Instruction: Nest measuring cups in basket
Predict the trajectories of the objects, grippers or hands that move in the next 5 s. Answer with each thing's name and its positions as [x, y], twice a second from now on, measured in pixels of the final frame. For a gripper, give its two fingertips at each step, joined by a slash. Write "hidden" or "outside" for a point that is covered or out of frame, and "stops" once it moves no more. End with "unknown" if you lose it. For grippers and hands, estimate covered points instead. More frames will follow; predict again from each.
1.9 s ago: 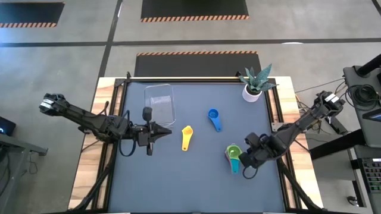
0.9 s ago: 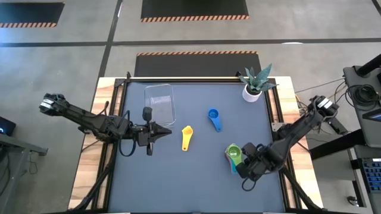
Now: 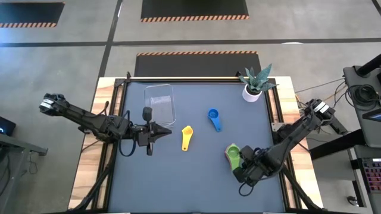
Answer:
blue measuring cup: [215, 119] [215, 119] [215, 119] [215, 119] [215, 119] [215, 119] [215, 119] [215, 119] [218, 123] [221, 127] [225, 134]
robot's right gripper: [244, 169]/[244, 169] [231, 146]/[231, 146] [222, 123]/[222, 123] [218, 120]/[223, 118] [212, 121]/[221, 117] [209, 121]/[218, 117] [210, 122]/[217, 118] [211, 121]/[215, 119] [209, 120]/[214, 117] [212, 122]/[218, 120] [221, 141]/[227, 139]

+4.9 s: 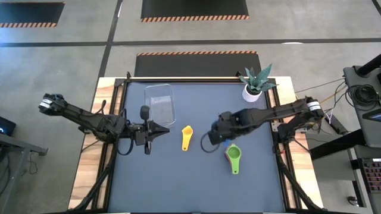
blue measuring cup: [224, 131] [232, 147] hidden [233, 158] stops
robot's right gripper: [219, 135]/[225, 134] [230, 158]/[236, 156] [232, 161]/[239, 160] [232, 163]/[239, 161] [232, 163]/[241, 161] [225, 149]/[233, 146] [204, 142]/[210, 137] [188, 141]/[193, 136] [181, 137]/[187, 134] stops

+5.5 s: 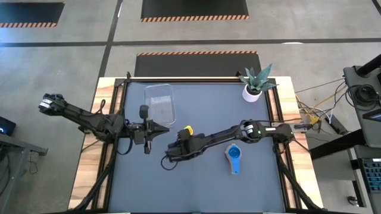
yellow measuring cup: [187, 137] [187, 137] [189, 134] [189, 133] [188, 133] [189, 132] [193, 133] [204, 140] [218, 149] [232, 158] [235, 159]
robot's right gripper: [181, 140]/[188, 138] [184, 139]/[191, 137] [188, 138]/[195, 136] [188, 138]/[194, 136] [188, 138]/[193, 136] [188, 137]/[193, 136] [194, 135]/[199, 133] [208, 147]/[213, 145] [224, 164]/[230, 163] [235, 171]/[241, 170] [234, 167]/[240, 166]

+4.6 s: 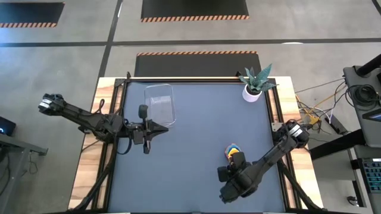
robot's right gripper: [234, 169]/[240, 168] [234, 166]/[240, 166] [234, 165]/[240, 165] [231, 165]/[239, 164] [231, 164]/[238, 163] [224, 169]/[224, 169] [228, 171]/[228, 171] [231, 172]/[231, 172] [230, 173]/[230, 173] [225, 161]/[225, 161] [223, 143]/[223, 143]

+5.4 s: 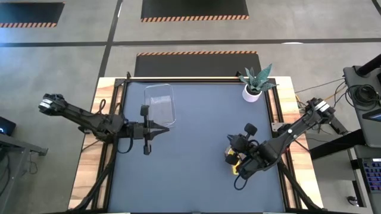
robot's left gripper: [169, 129]/[169, 129] [189, 136]/[189, 136] [202, 144]/[202, 144] [203, 145]/[203, 145] [216, 151]/[216, 153] [224, 150]/[221, 158] [230, 154]/[224, 163] [230, 154]/[224, 162] [232, 153]/[224, 164] [234, 152]/[226, 162] [232, 152]/[225, 161]
robot's right gripper: [227, 137]/[228, 137] [229, 130]/[229, 130] [230, 132]/[230, 132] [231, 140]/[231, 140] [232, 139]/[232, 139] [238, 135]/[238, 135] [247, 132]/[247, 132] [250, 130]/[250, 130] stops

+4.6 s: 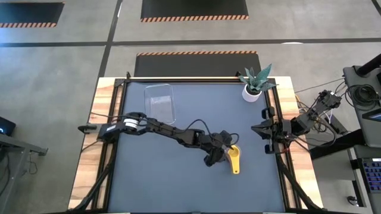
yellow measuring cup: [235, 158] [235, 158] [235, 158] [235, 158] [235, 158] [235, 158] [234, 158] [234, 156] [231, 154] [226, 151] [221, 148]
robot's left gripper: [233, 151]/[225, 160] [232, 154]/[225, 162] [233, 153]/[226, 161] [232, 155]/[226, 162] [233, 155]/[229, 160] [232, 157]/[230, 159] [232, 156]/[230, 159] [232, 155]/[230, 158] [229, 153]/[227, 156] [224, 148]/[221, 151] [217, 145]/[214, 148]

